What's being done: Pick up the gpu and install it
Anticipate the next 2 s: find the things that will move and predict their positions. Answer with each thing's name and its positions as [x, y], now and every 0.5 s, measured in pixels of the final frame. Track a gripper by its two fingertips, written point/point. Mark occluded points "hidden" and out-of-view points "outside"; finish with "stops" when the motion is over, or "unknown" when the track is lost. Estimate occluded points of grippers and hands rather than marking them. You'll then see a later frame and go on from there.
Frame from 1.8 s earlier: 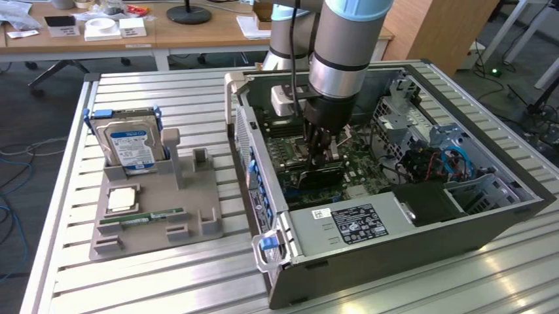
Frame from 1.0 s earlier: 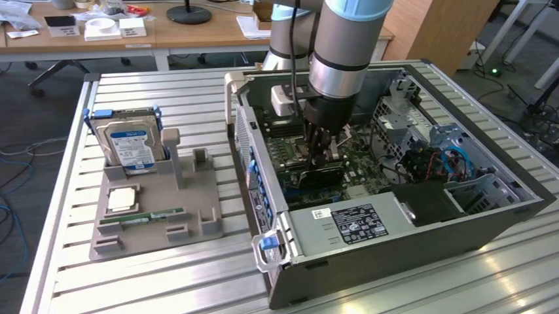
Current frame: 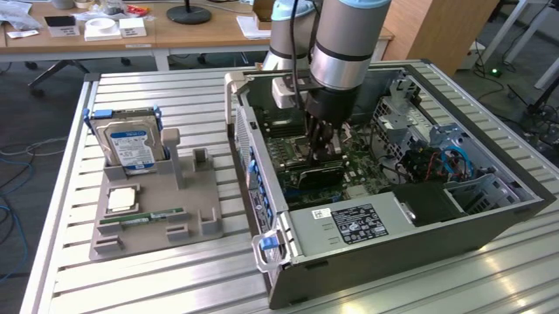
gripper: [312, 165]/[310, 161] [313, 160]/[311, 157] [314, 155]/[312, 152] [316, 149]/[314, 146] [318, 143]/[316, 140]

